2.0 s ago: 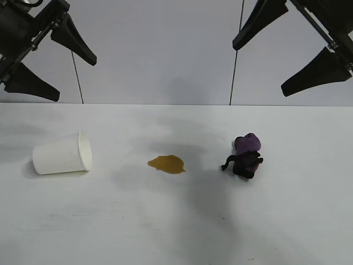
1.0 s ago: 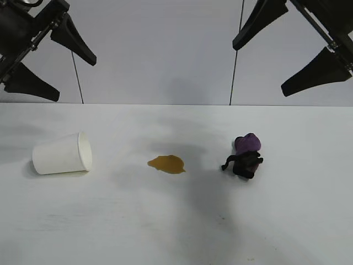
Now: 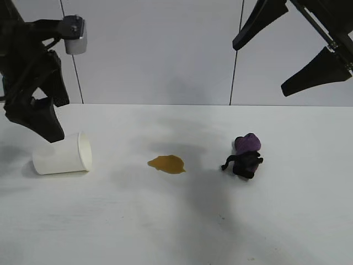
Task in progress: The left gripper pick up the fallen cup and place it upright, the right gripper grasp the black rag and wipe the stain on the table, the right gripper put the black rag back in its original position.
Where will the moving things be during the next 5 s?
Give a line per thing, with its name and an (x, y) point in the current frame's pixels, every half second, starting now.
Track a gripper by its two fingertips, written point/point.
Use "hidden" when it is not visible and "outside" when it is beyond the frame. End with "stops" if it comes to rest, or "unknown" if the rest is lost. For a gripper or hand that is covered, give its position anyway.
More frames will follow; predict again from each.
white paper cup: (62, 154) (62, 154) (62, 154) (62, 154) (62, 154) (62, 154) (71, 137) (92, 87) (89, 79) (91, 102) (84, 123)
robot's left gripper: (67, 116)/(60, 141) (70, 124)/(63, 150) (77, 122)/(73, 144) (78, 146)/(73, 167) (82, 154)/(77, 174) (83, 158)/(78, 176) (89, 141)/(87, 156) (100, 80)/(108, 85) (103, 78)/(106, 84) (105, 99)/(109, 107) (94, 122)/(99, 133)

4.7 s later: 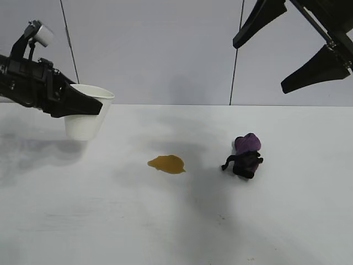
white paper cup: (88, 111) (82, 130) (77, 147) (72, 151) (67, 153) (63, 150) stops
robot's left gripper: (101, 108)/(105, 117) (92, 129)/(96, 141) (94, 145)/(98, 157) (93, 145)/(99, 162) (91, 145)/(98, 164) (70, 111)/(85, 122) (27, 84)/(47, 84) outside stops

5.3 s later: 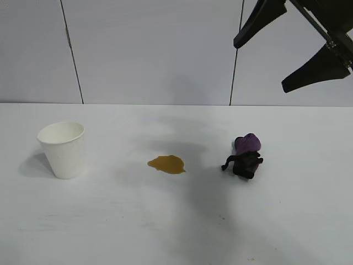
black and purple rag: (245, 156) (245, 156) (245, 156) (245, 156) (245, 156) (245, 156) (245, 156) (247, 156) (244, 151) (197, 130) (173, 145)
robot's right gripper: (248, 58)/(278, 84) (249, 60)/(279, 85) (271, 92)/(305, 110) (281, 110)/(317, 120) (243, 143)/(271, 148) (241, 147)/(266, 152) (246, 148)/(270, 151) (247, 158)/(266, 162) (253, 152)/(257, 153) (188, 127)/(192, 127) (159, 138)/(164, 138)

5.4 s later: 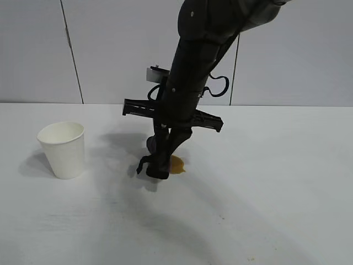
black and purple rag: (156, 157) (151, 164) (168, 168) (197, 157) (179, 157) (147, 166) (176, 159) (204, 152) (214, 152) (186, 155) (182, 157)
robot's right gripper: (159, 155)/(164, 155) (152, 165)/(156, 166) (167, 169)/(171, 169) (204, 157)/(209, 156) (171, 155)/(175, 156) (138, 166)/(143, 167) (181, 156)/(185, 156) (207, 152)/(211, 151) (218, 151)/(222, 150) (187, 154)/(191, 155) (181, 155)/(188, 155)

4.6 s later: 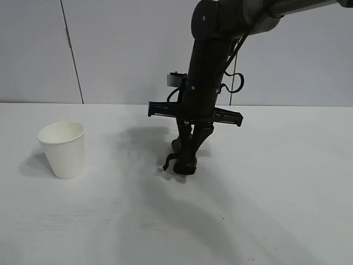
robot's right gripper: (185, 154)/(189, 155) (178, 154)/(189, 155) (170, 143)/(193, 144) (162, 67)/(189, 72) outside outside stops

